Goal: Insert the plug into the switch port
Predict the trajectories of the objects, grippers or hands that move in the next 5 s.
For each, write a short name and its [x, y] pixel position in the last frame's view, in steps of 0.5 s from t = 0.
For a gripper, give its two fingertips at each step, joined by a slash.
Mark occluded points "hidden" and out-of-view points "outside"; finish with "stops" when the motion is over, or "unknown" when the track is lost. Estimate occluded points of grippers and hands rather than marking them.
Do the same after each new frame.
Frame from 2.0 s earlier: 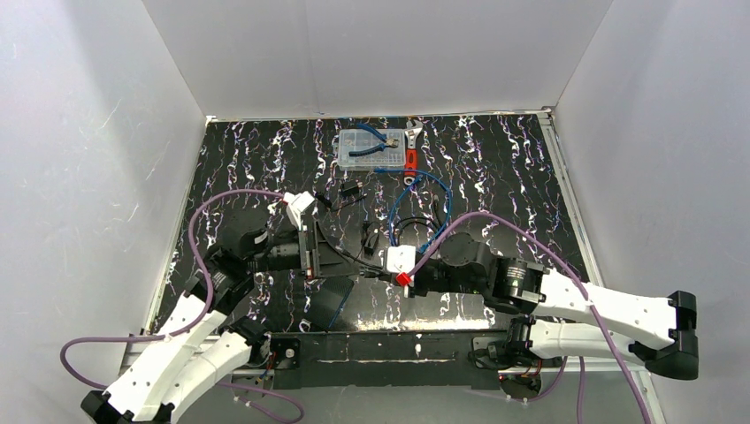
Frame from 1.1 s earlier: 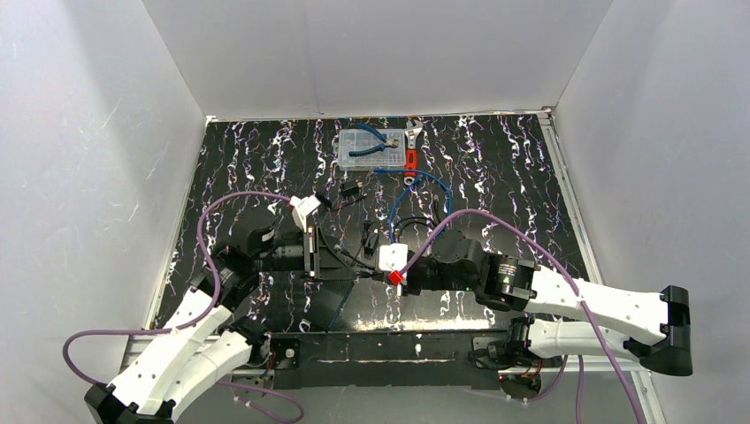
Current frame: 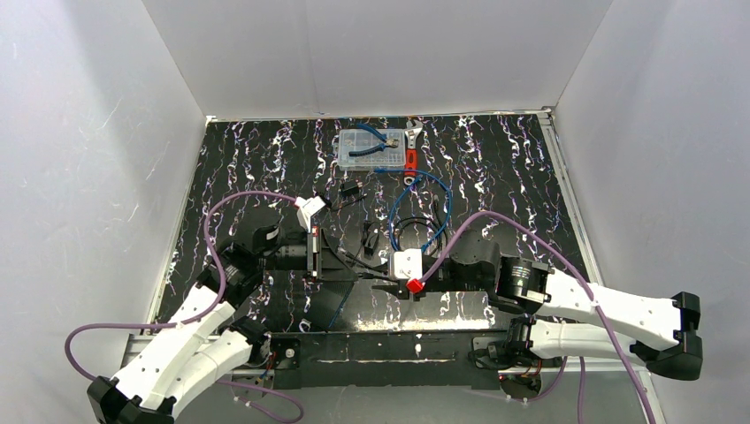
black ethernet cable: [408, 244] [408, 244] [410, 243] [411, 242] [414, 239] [419, 239] [426, 252] stops
robot's left gripper: [357, 277]/[357, 277] [356, 278]/[356, 278] [356, 278]/[356, 278] [354, 279]/[356, 279] [344, 271]/[354, 276] [328, 265]/[350, 262] [307, 284]/[334, 274] [308, 303]/[335, 291] [324, 311]/[346, 300] [329, 311]/[347, 303] [331, 310]/[348, 302]
robot's right gripper: [371, 287]/[371, 270] [366, 288]/[365, 271] [365, 286]/[364, 273] [364, 277]/[364, 277] [399, 241]/[399, 241] [414, 235]/[414, 234] [384, 288]/[385, 288] [369, 315]/[370, 315] [364, 321]/[364, 320] [365, 325]/[365, 324] [366, 329]/[366, 329]

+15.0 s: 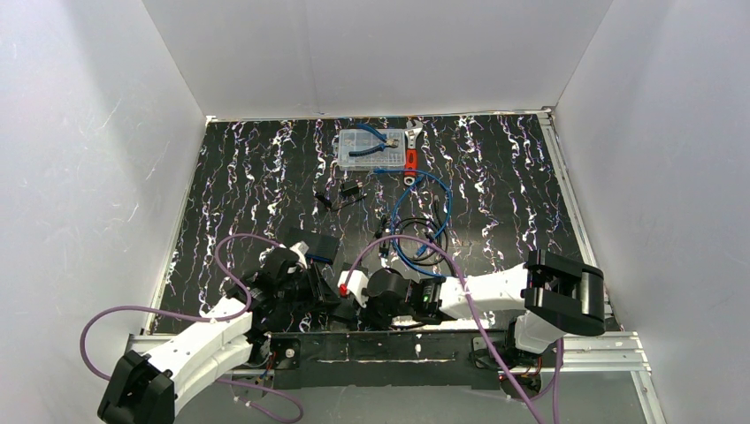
blue ethernet cable: [413, 230] [413, 230] [413, 230] [413, 230] [413, 230] [413, 230] [413, 230] [416, 233] [424, 238] [424, 229] [424, 220]
robot's left gripper: [334, 305]/[341, 302] [333, 305]/[342, 301] [324, 299]/[344, 293] [307, 284]/[336, 278] [296, 271]/[327, 268] [291, 265]/[323, 266] stops
robot's right gripper: [361, 315]/[361, 314] [361, 314]/[361, 314] [362, 313]/[362, 312] [372, 318]/[376, 308] [382, 252]/[397, 239] [393, 204]/[411, 200] [393, 198]/[410, 199] [397, 197]/[404, 199] [406, 195]/[406, 195] [417, 159]/[418, 159] [456, 147]/[456, 147]

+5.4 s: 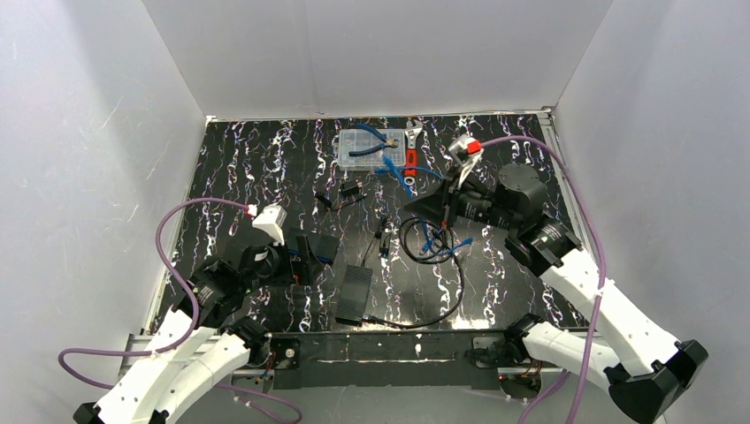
blue ethernet cable: [424, 212] [415, 240] [409, 269] [403, 281] [398, 287] [395, 288] [394, 289] [395, 292] [399, 295] stops
robot's left gripper: [291, 264]/[323, 266] [302, 262]/[330, 271] [316, 264]/[333, 284] [324, 267]/[335, 290] [333, 275]/[337, 290] [335, 280]/[337, 288] [337, 284]/[337, 284] [339, 283]/[339, 283] [345, 283]/[346, 283] stops
robot's right gripper: [405, 203]/[405, 203] [404, 249]/[404, 249] [400, 280]/[400, 280] [394, 295]/[394, 295] [387, 300]/[387, 300] [385, 298]/[385, 298] [384, 300]/[384, 299] [385, 303]/[381, 289] [374, 306]/[370, 284] [358, 296]/[357, 276] [355, 292]/[354, 282]

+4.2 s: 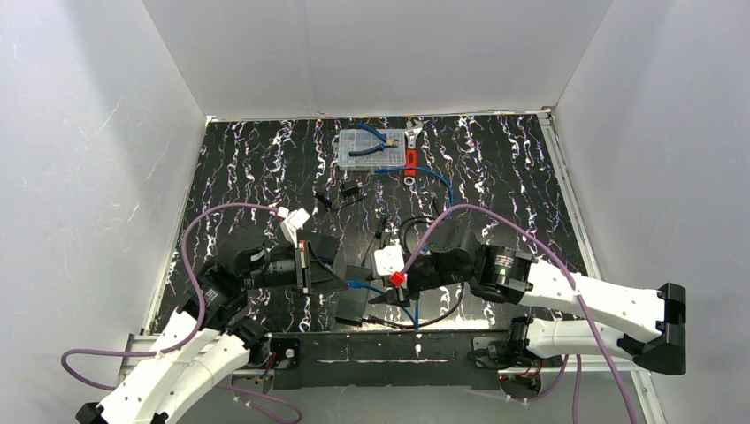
blue ethernet cable: [401, 296] [402, 297] [403, 298] [411, 289] [430, 267] [455, 243] [471, 256] [464, 292] [457, 303] stops
robot's left gripper: [347, 284]/[347, 284] [349, 286]/[349, 286] [349, 286]/[349, 286] [347, 284]/[352, 285] [339, 277]/[352, 281] [338, 276]/[354, 278] [332, 280]/[354, 277] [329, 289]/[354, 282] [333, 291]/[358, 284] [336, 293]/[360, 287] [340, 295]/[355, 291]
robot's right gripper: [367, 302]/[364, 281] [355, 295]/[354, 279] [355, 290]/[354, 283] [357, 282]/[357, 281] [395, 234]/[395, 234] [477, 181]/[478, 181] [428, 238]/[428, 238] [400, 282]/[400, 282] [390, 297]/[390, 297] [383, 303]/[383, 303] [381, 302]/[381, 302]

